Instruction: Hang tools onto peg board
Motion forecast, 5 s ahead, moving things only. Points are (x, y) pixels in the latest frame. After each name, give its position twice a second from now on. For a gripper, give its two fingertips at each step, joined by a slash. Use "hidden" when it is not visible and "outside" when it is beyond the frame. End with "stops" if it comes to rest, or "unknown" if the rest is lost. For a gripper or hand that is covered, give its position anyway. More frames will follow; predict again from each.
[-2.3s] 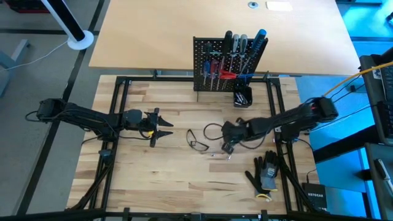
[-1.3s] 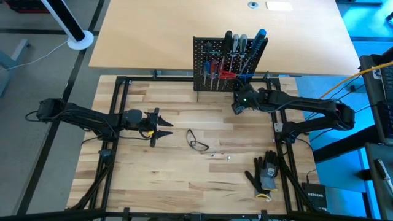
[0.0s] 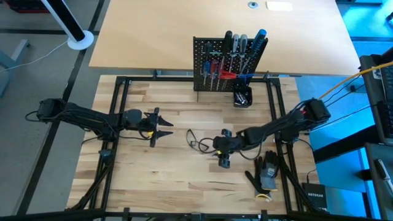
robot's right gripper: (214, 154)/(215, 148) (211, 156)/(212, 150) (212, 158)/(213, 152) (211, 155)/(211, 153) (215, 143)/(216, 140) (235, 109)/(237, 107) (243, 98)/(246, 96) (240, 99)/(245, 95) (227, 139)/(229, 133) (231, 162)/(233, 156) (230, 157)/(232, 150)

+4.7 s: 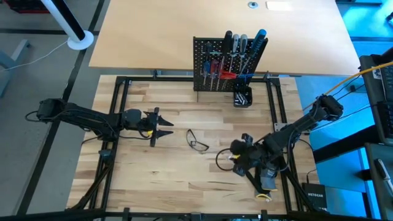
robot's left gripper: (174, 126)/(173, 132) (173, 127)/(173, 133) (173, 126)/(173, 133) (173, 126)/(173, 133) (173, 126)/(173, 133) (173, 126)/(173, 133) (173, 126)/(173, 133) (173, 127)/(173, 133) (173, 127)/(173, 133) (173, 126)/(173, 132) (168, 118)/(170, 123)
robot's right gripper: (230, 159)/(232, 153) (230, 158)/(232, 152) (229, 161)/(229, 154) (230, 161)/(229, 154) (228, 161)/(228, 155) (230, 160)/(230, 156) (229, 159)/(229, 157) (231, 145)/(231, 143) (241, 107)/(243, 105) (245, 98)/(250, 95) (237, 112)/(243, 107)

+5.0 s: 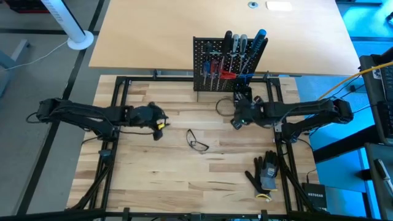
robot's left gripper: (168, 118)/(170, 123) (144, 91)/(149, 95) (133, 84)/(138, 87) (133, 84)/(137, 88) (132, 79)/(136, 83) (127, 79)/(129, 81) (129, 81)/(129, 81) (129, 83)/(129, 83) (136, 90)/(136, 90) (138, 86)/(138, 86) (139, 83)/(142, 87)
robot's right gripper: (237, 112)/(243, 107) (222, 127)/(227, 121) (220, 133)/(225, 127) (219, 132)/(224, 125) (220, 129)/(226, 123) (220, 125)/(225, 119) (219, 127)/(225, 121) stops

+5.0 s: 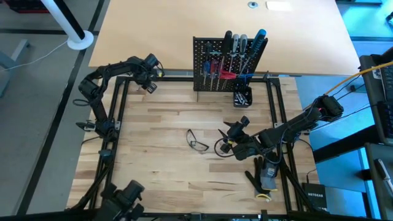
small metal screw: hidden hidden hidden hidden hidden (178, 110) (181, 118) (184, 126) (187, 131) hidden hidden
robot's left gripper: (139, 83)/(142, 87) (137, 88)/(141, 91) (138, 90)/(140, 91) (141, 90)/(143, 91) (157, 88)/(158, 89) (177, 110)/(177, 112) (181, 122)/(180, 124) (180, 127)/(179, 130) (189, 130)/(188, 132) stops
robot's right gripper: (219, 129)/(224, 123) (219, 129)/(224, 123) (219, 129)/(224, 123) (219, 131)/(223, 124) (213, 135)/(218, 128) (204, 144)/(205, 134) (192, 146)/(194, 135) (185, 140)/(189, 128) (186, 138)/(188, 128) (185, 136)/(187, 127) (185, 134)/(186, 128)

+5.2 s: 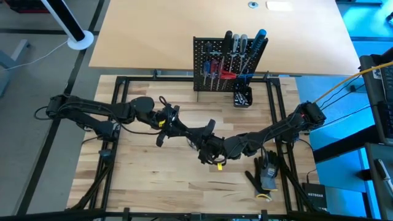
small metal screw: hidden hidden (197, 123) hidden hidden hidden hidden hidden hidden (241, 97) (241, 97)
robot's left gripper: (190, 132)/(189, 134) (191, 128)/(189, 133) (181, 116)/(180, 123) (177, 113)/(177, 120) (171, 129)/(171, 135) (172, 131)/(172, 137) (172, 133)/(171, 139) stops
robot's right gripper: (186, 134)/(186, 129) (185, 134)/(186, 129) (192, 127)/(194, 123) (215, 110)/(218, 106) (236, 99)/(240, 97) (241, 93)/(246, 91) (238, 96)/(245, 93) (233, 117)/(238, 111) (247, 136)/(249, 129) (263, 139)/(263, 132) (274, 141)/(274, 134)

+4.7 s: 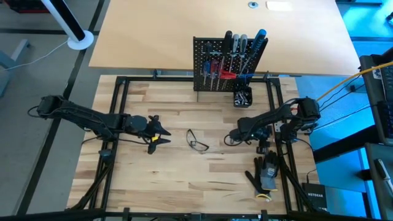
robot's right gripper: (271, 143)/(272, 136) (270, 143)/(271, 135) (275, 146)/(275, 139) (277, 146)/(277, 137) (277, 145)/(277, 139) (276, 145)/(276, 141) (267, 146)/(267, 143) (255, 143)/(255, 140) (242, 118)/(243, 115) (244, 94)/(248, 93) (239, 96)/(245, 94)

